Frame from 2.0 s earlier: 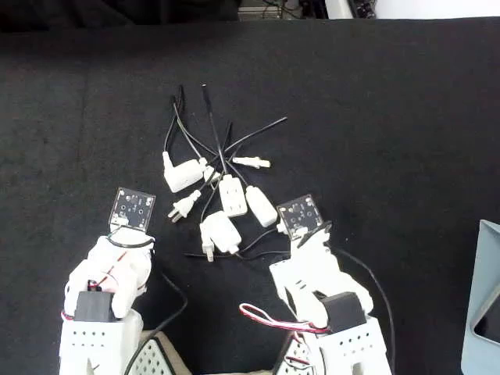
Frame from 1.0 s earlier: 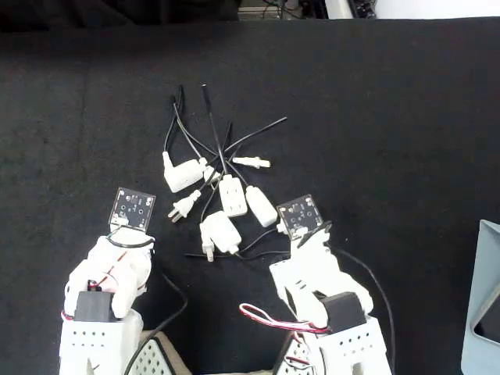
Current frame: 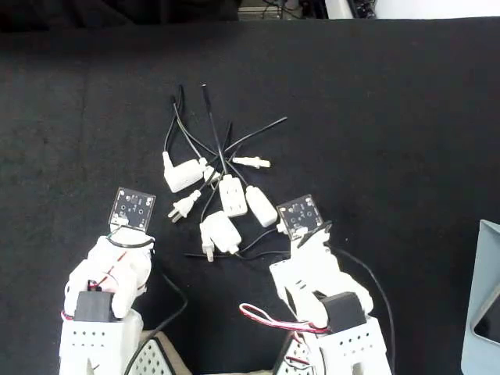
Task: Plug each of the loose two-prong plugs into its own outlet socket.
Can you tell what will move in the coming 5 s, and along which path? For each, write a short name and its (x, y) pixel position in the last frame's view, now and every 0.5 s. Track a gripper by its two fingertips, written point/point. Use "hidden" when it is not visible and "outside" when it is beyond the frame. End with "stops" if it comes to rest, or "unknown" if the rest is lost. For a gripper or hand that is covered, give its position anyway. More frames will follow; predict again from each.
left gripper: (134, 262)/(128, 260) (138, 265)/(132, 263) (132, 265)/(126, 264) (117, 259)/(111, 258) (116, 259)/(110, 258) (116, 259)/(110, 258) (116, 259)/(110, 258) (116, 259)/(109, 258) (84, 254)/(78, 255) stops
right gripper: (292, 255)/(298, 252) (292, 255)/(298, 252) (292, 254)/(299, 252) (293, 250)/(299, 248) (302, 198)/(309, 197) (300, 181)/(308, 179) (259, 204)/(266, 200) (227, 223)/(233, 219) (206, 241)/(214, 235) (198, 247)/(214, 237) (195, 245)/(218, 233)

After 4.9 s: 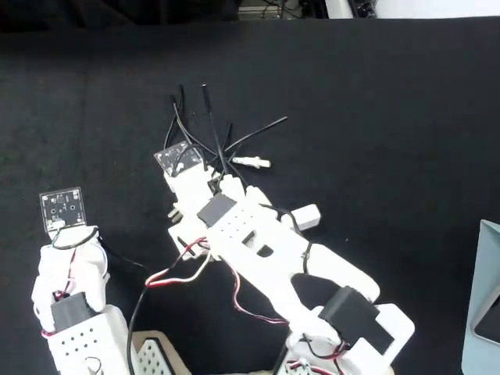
white two-prong plug with black cord: (207, 241) (207, 241) (207, 241) (206, 239) (205, 237) (202, 230) (207, 216) (210, 215) (205, 234) stops
white outlet socket with black cord: (261, 205) (263, 204) (266, 202) (270, 198) (270, 198) (270, 198) hidden (270, 198) stops
left gripper: (84, 254)/(78, 255) (84, 254)/(78, 255) (84, 254)/(78, 255) (84, 254)/(78, 255) (84, 254)/(78, 255) (84, 254)/(78, 255) (125, 207)/(119, 206) (149, 170)/(145, 171) (178, 168)/(173, 168) (170, 168)/(165, 168) (184, 177)/(178, 177)
right gripper: (195, 245)/(218, 233) (195, 245)/(219, 233) (195, 245)/(220, 234) (198, 244)/(214, 236) (199, 241)/(210, 235) (197, 234)/(208, 227) (203, 223)/(214, 216) (203, 224)/(218, 210) (200, 245)/(214, 232) stops

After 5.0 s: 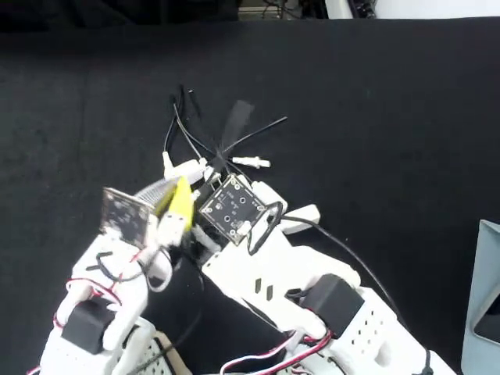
white two-prong plug with black cord: (205, 237) (230, 215) (259, 195) (297, 184) (312, 180) (312, 180) (312, 180) (312, 180) (312, 180) (312, 180) (294, 184)
white outlet socket with black cord: hidden hidden (232, 223) (232, 223) (229, 225) (213, 231) (203, 234) (200, 230) (198, 226) (196, 222) (197, 220)
left gripper: (184, 177)/(178, 177) (159, 176)/(154, 176) (148, 183)/(142, 183) (190, 215)/(179, 213) (236, 218)/(218, 215) (230, 217)/(208, 213) (227, 216)/(200, 210) (224, 219)/(197, 208) (222, 221)/(193, 206) (220, 221)/(191, 203) (195, 217)/(165, 203)
right gripper: (198, 246)/(212, 234) (224, 223)/(237, 214) (252, 201)/(266, 196) (288, 185)/(304, 184) (302, 179)/(319, 180) (302, 179)/(319, 180) (302, 179)/(319, 180) (302, 179)/(319, 180) (302, 179)/(319, 180) (302, 179)/(319, 180) (284, 185)/(301, 183)

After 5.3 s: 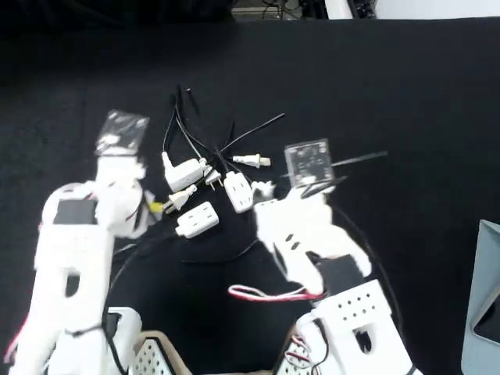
white two-prong plug with black cord: (266, 190) (220, 198) (202, 205) (207, 199) (201, 211) (199, 220) (208, 215) (213, 207) (214, 201) (214, 200) hidden
left gripper: (159, 214)/(127, 206) (143, 233)/(109, 229) (144, 233)/(109, 231) (145, 225)/(110, 224) (156, 198)/(119, 197) (191, 202)/(159, 192) (177, 197)/(141, 190) (148, 193)/(111, 193) (122, 193)/(88, 200) (117, 193)/(83, 202) (117, 193)/(83, 202)
right gripper: (258, 194)/(274, 189) (211, 200)/(227, 195) (195, 209)/(210, 202) (197, 203)/(214, 197) (192, 214)/(208, 207) (191, 226)/(206, 216) (200, 219)/(215, 211) (204, 209)/(220, 204) (205, 204)/(222, 198) (204, 204)/(221, 197) (203, 212)/(219, 205)

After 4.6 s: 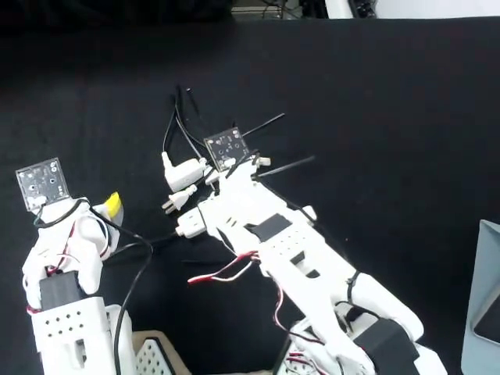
white two-prong plug with black cord: (213, 200) hidden hidden hidden hidden (208, 218) (208, 218) (208, 218) hidden hidden hidden
white outlet socket with black cord: (197, 220) (198, 223) (197, 231) (197, 231) (199, 234) (200, 233) (201, 232) (202, 232) (205, 233) hidden hidden
left gripper: (117, 193)/(83, 202) (117, 193)/(83, 202) (117, 193)/(83, 202) (119, 194)/(84, 203) (119, 195)/(84, 203) (157, 225)/(124, 219) (187, 248)/(159, 232) (206, 251)/(180, 231) (213, 247)/(193, 230) (200, 219)/(182, 204) (177, 172)/(160, 160)
right gripper: (204, 204)/(221, 198) (203, 214)/(219, 206) (202, 221)/(217, 213) (202, 222)/(217, 213) (202, 224)/(223, 212) (218, 218)/(240, 205) (247, 207)/(270, 197) (260, 202)/(283, 193) stops

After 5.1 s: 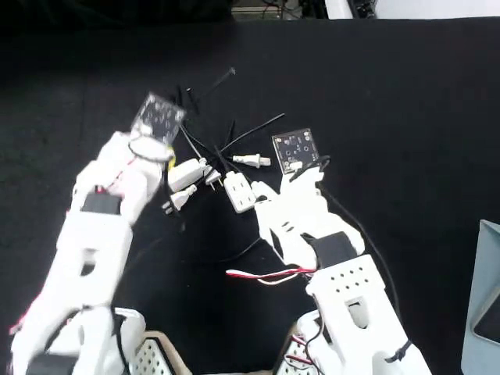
left gripper: (172, 162)/(155, 151) (174, 110)/(157, 98) (171, 101)/(154, 89) (169, 107)/(149, 95) (178, 128)/(146, 115) (177, 172)/(142, 159) (150, 210)/(112, 206) (137, 233)/(100, 236) (139, 236)/(101, 239) (140, 240)/(102, 242) (141, 241)/(103, 243)
right gripper: (262, 200)/(286, 192) (262, 200)/(286, 192) (262, 200)/(286, 192) (262, 200)/(285, 192) (262, 200)/(285, 192) (262, 205)/(285, 197) (255, 195)/(278, 185) (243, 167)/(264, 157) (241, 165)/(262, 155) (239, 163)/(260, 152) (240, 160)/(260, 149)

